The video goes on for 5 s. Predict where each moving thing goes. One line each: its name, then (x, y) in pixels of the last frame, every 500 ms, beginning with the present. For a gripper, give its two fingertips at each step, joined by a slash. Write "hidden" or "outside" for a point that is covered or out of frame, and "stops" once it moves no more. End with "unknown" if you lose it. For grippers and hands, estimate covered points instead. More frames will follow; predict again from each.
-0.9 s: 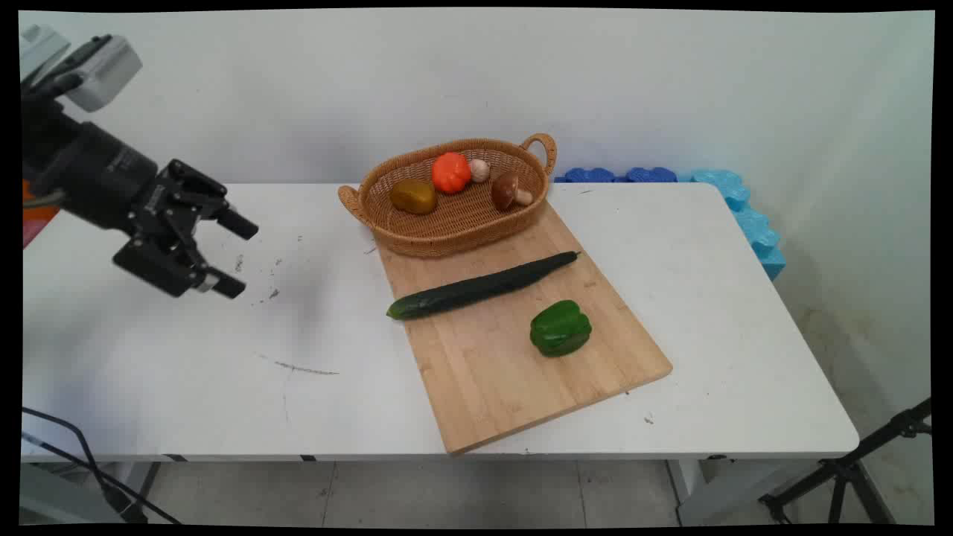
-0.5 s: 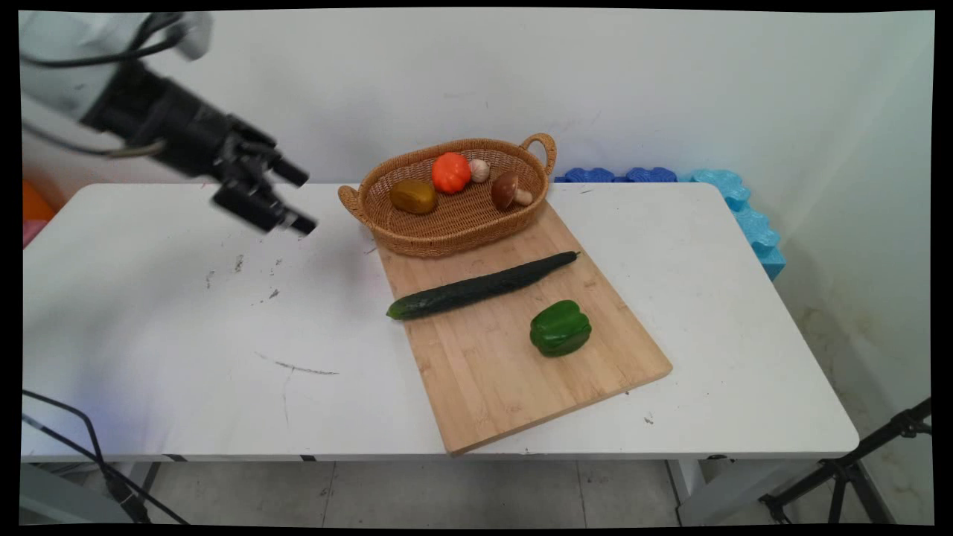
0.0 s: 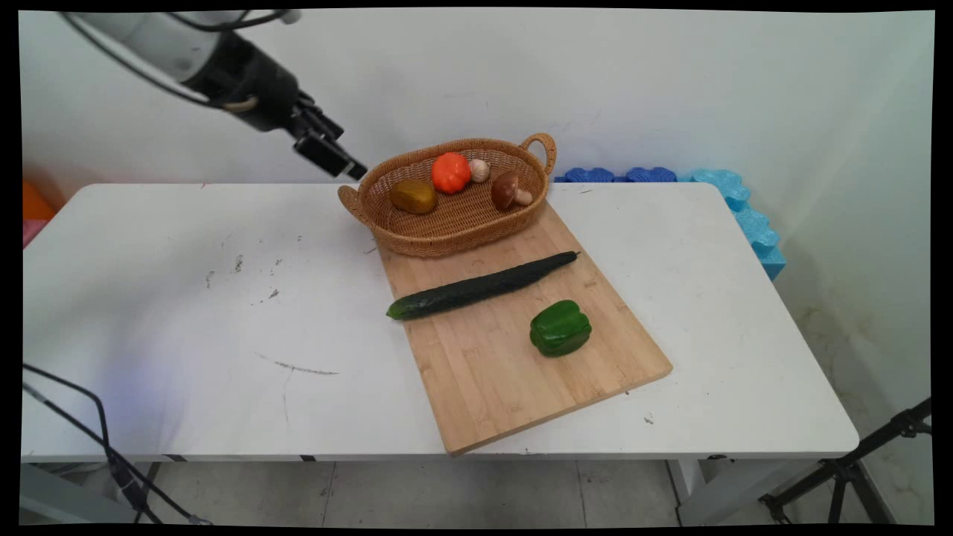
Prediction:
yellow-brown potato: (412, 197) (412, 197) (412, 197) (412, 197) (412, 197) (412, 197) (412, 197) (414, 197) (425, 185) (445, 164) (450, 173)
black two-finger gripper: (354, 171)/(362, 174) (379, 149)/(388, 151) (396, 152)/(402, 154) (406, 175)/(410, 168) (408, 196)/(411, 179) (407, 205)/(410, 184) (408, 208)/(411, 187) (414, 207)/(414, 188) (429, 193)/(428, 178) (454, 169)/(453, 156) (463, 175)/(460, 160)

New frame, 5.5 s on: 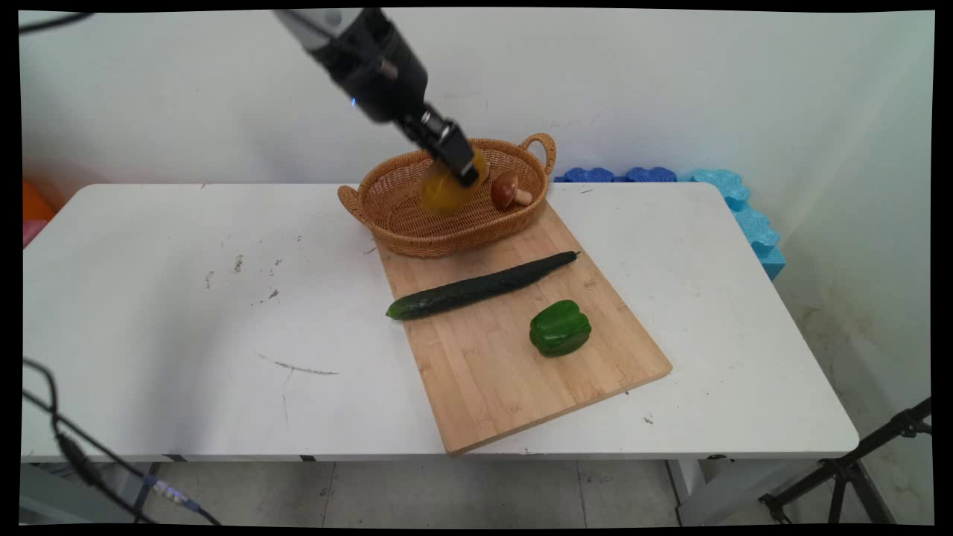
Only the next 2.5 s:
yellow-brown potato: (454, 182) (436, 260) (453, 312) (477, 339) (489, 356) (497, 364)
black two-finger gripper: (471, 180)/(468, 164) (453, 260)/(451, 243) (469, 315)/(467, 297) (491, 348)/(488, 328) (502, 368)/(497, 347) (504, 377)/(498, 349)

